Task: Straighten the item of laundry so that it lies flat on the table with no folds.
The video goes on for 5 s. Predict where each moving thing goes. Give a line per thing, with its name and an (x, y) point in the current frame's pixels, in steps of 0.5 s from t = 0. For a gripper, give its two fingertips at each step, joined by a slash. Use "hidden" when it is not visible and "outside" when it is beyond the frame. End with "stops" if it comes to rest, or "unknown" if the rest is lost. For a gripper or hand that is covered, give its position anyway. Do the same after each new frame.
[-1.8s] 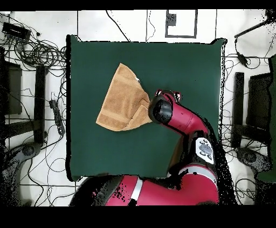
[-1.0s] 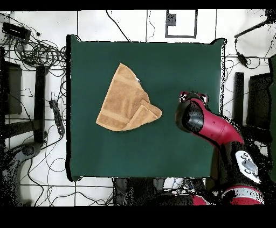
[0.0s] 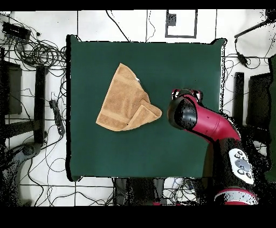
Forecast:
gripper: (188, 89)/(188, 89) (185, 96)/(185, 96) (183, 98)/(183, 98) (178, 99)/(178, 99) (177, 96)/(177, 96) (177, 94)/(177, 94) (176, 91)/(176, 91) (170, 89)/(170, 89) (168, 89)/(168, 89) stops

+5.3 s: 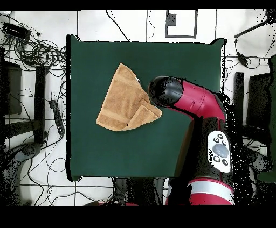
gripper: (164, 88)/(164, 88) (163, 88)/(163, 88) (163, 88)/(163, 88) (160, 86)/(160, 86) (156, 84)/(156, 84) (152, 84)/(152, 84) (149, 84)/(149, 84) (150, 87)/(153, 87) (148, 86)/(157, 87) stops

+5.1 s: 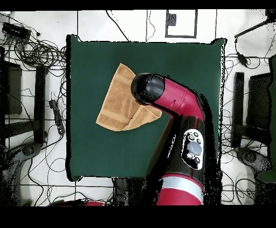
gripper: (146, 85)/(155, 87) (143, 85)/(152, 87) (143, 85)/(152, 87) (142, 84)/(151, 87) (143, 81)/(151, 86) (145, 79)/(152, 85) (145, 79)/(152, 85) (145, 80)/(152, 86) (146, 82)/(153, 88) (146, 86)/(153, 92) (145, 93)/(152, 98)

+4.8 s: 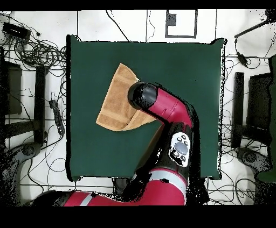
gripper: (146, 88)/(153, 94) (145, 95)/(151, 100) (144, 96)/(150, 102) (144, 96)/(150, 102) (143, 97)/(150, 102) (143, 100)/(149, 106) (142, 104)/(148, 110) (140, 105)/(146, 111) (136, 105)/(142, 110) stops

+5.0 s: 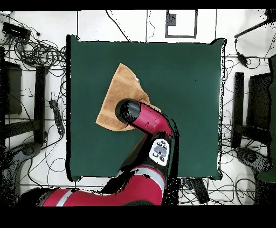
gripper: (136, 105)/(142, 111) (135, 105)/(142, 110) (134, 103)/(141, 108) (133, 101)/(139, 106) (138, 99)/(144, 104) (145, 101)/(152, 106) (144, 103)/(150, 108) (143, 104)/(149, 108) (143, 104)/(149, 108) (140, 104)/(147, 108) (140, 104)/(147, 108)

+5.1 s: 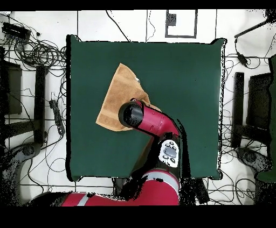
gripper: (140, 104)/(147, 108) (140, 104)/(147, 108) (140, 104)/(147, 108) (139, 104)/(146, 108) (134, 104)/(142, 108) (133, 104)/(140, 108) (134, 105)/(141, 109) (134, 109)/(141, 113) (134, 113)/(141, 117) stops

